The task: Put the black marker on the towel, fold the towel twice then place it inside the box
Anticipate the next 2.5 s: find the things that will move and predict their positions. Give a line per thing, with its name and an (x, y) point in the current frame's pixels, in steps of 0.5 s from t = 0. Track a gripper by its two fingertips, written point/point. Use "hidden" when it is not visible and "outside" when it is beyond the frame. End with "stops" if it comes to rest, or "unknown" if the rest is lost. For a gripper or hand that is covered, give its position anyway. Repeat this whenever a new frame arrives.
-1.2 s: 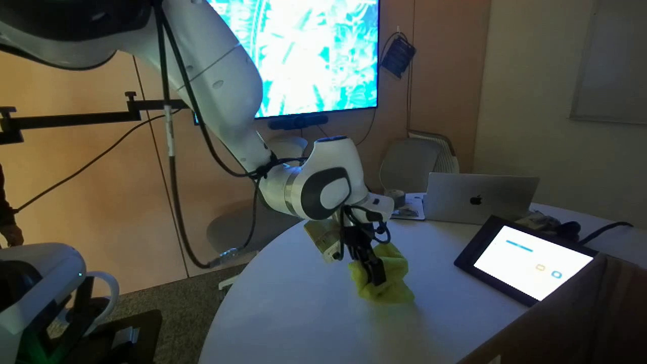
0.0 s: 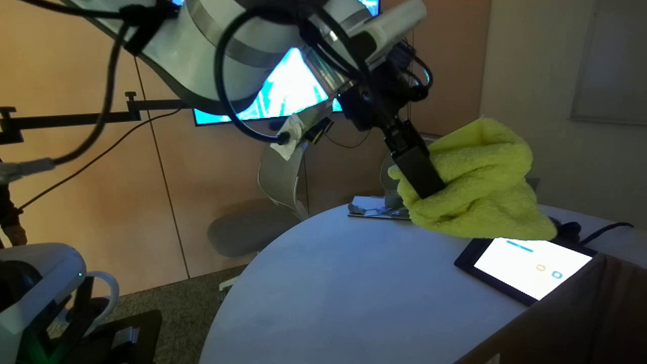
yellow towel: (475, 184) (543, 251) (576, 318) hidden hidden hidden
gripper: (447, 203)/(443, 194) (516, 250)/(517, 235) outside/(555, 361) outside (441, 295)/(473, 246) (326, 187)/(349, 163)

